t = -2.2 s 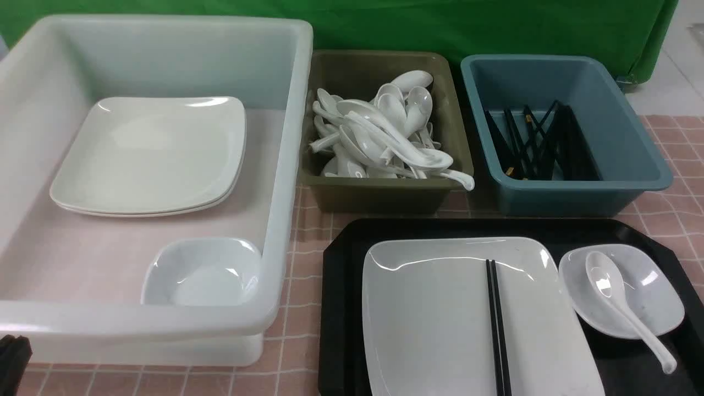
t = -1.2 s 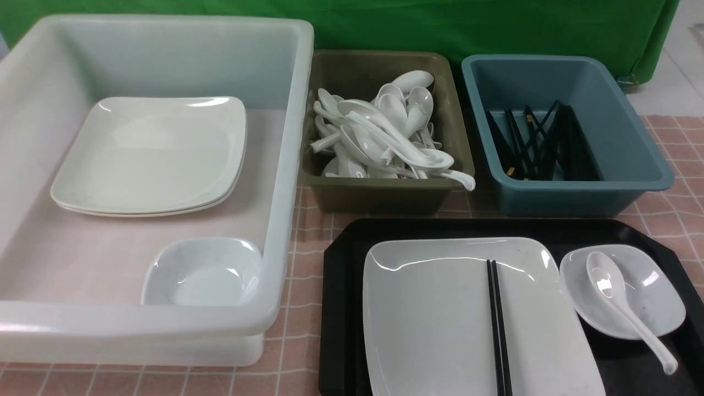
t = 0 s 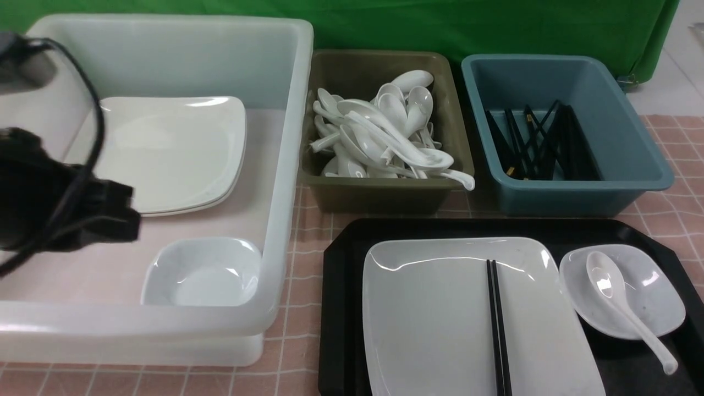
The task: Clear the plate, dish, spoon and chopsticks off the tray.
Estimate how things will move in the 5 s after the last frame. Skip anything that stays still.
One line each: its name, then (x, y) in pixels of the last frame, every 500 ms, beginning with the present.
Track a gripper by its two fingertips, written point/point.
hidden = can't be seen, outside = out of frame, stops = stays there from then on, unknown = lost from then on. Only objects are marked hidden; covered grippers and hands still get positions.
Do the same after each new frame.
white ceramic spoon: (626, 307) (626, 307) (626, 307) (641, 290) (500, 119) (404, 95) hidden (380, 114) stops
pair of black chopsticks: (498, 332) (498, 332) (498, 332) (498, 332) (498, 332) (498, 332) (498, 332) (498, 332) (498, 332) (508, 332) (519, 283)
robot's left gripper: (129, 224)/(130, 224) (400, 285)/(400, 285) (502, 257)/(502, 257) (496, 264)/(497, 265) (336, 97)/(337, 98) (310, 134)/(310, 134) (413, 241)/(413, 242) (498, 370)/(527, 388) (480, 361)/(526, 388) (492, 374)/(500, 379) (617, 103)/(629, 107)
robot's right gripper: outside outside (613, 307)/(655, 306) (620, 313)/(639, 313) (482, 123)/(498, 124) (385, 72)/(414, 81) outside outside outside outside outside

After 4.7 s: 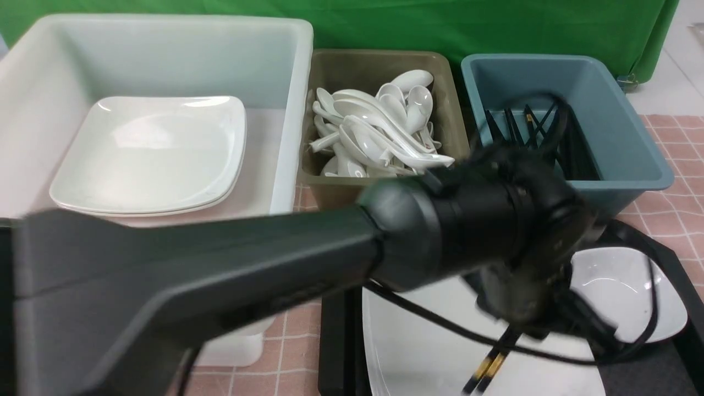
pair of black chopsticks: (514, 332) (523, 251) (533, 169) (536, 137) (532, 142) hidden (532, 142) stops
small white dish: (625, 295) (625, 295) (625, 295) (625, 295) (625, 295) (625, 295) (625, 295) (625, 295) (635, 290) (657, 280) (421, 192)
robot's left gripper: (522, 320)/(532, 325) (616, 12)/(627, 14) (570, 87)/(578, 89) (531, 120)/(553, 127) (560, 152)/(566, 155) (547, 281)/(548, 281) (490, 303)/(491, 304) (508, 294)/(510, 295) (510, 291)/(511, 292) (509, 273)/(510, 274) (277, 105)/(278, 105)
robot's right gripper: outside outside outside outside outside outside (616, 346)/(653, 308) (608, 355)/(637, 315) (602, 339)/(614, 321) (631, 301)/(636, 296) (502, 129)/(508, 125)

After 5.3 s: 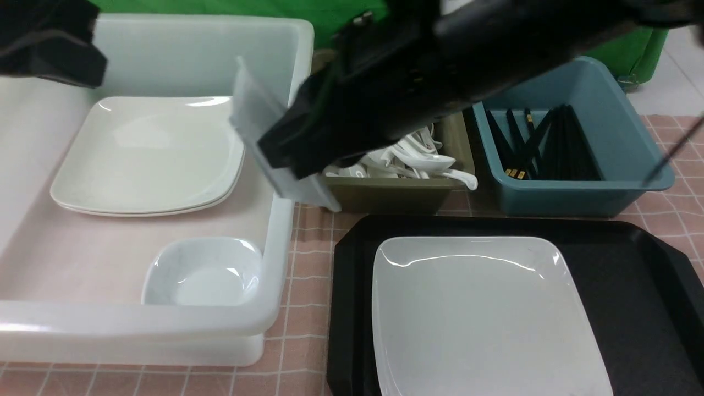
small white dish: (279, 139) (209, 211) (203, 256) hidden hidden hidden hidden hidden (199, 268) stops
white square plate: (485, 323) (485, 323) (485, 323) (485, 323) (485, 323) (485, 323) (489, 320) (492, 317) (498, 226) (431, 64) (205, 22)
robot's left gripper: (86, 67)/(87, 67) (31, 158)/(33, 158) (43, 186)/(45, 186) (117, 183)/(118, 184) (303, 299)/(304, 300) (416, 375)/(417, 377) (416, 379)/(416, 381) (414, 375)/(414, 376) (317, 244)/(318, 245) (100, 142)/(101, 142) (6, 121)/(8, 121)
robot's right gripper: (266, 150)/(272, 145) (179, 231)/(185, 225) (166, 286)/(191, 254) (305, 132)/(311, 126) (664, 284)/(668, 284) (604, 379)/(645, 391) (580, 392)/outside (587, 389)/(602, 395) (643, 280)/(650, 282) (592, 52)/(597, 57) (280, 28)/(286, 32)

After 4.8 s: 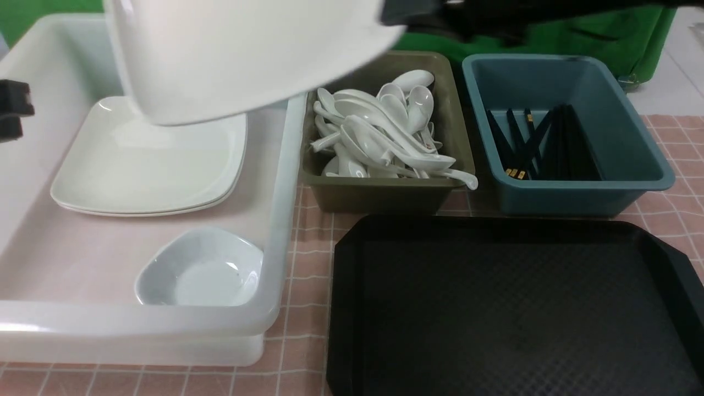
white square plate: (251, 17) (137, 31) (156, 137) (148, 148) stops
robot's left gripper: (9, 122)/(11, 121) (1, 122)/(2, 122) outside/(0, 116) outside/(1, 119) (137, 147)/(138, 147) (108, 175)/(109, 176) (35, 248)/(37, 249) (30, 242)/(32, 243) (13, 244)/(15, 244) outside/(2, 326) (18, 347)/(20, 348)
robot's right gripper: (371, 10)/(377, 15) (236, 56)/(241, 61) (224, 88)/(241, 102) (216, 98)/(234, 111) outside outside outside outside outside stops

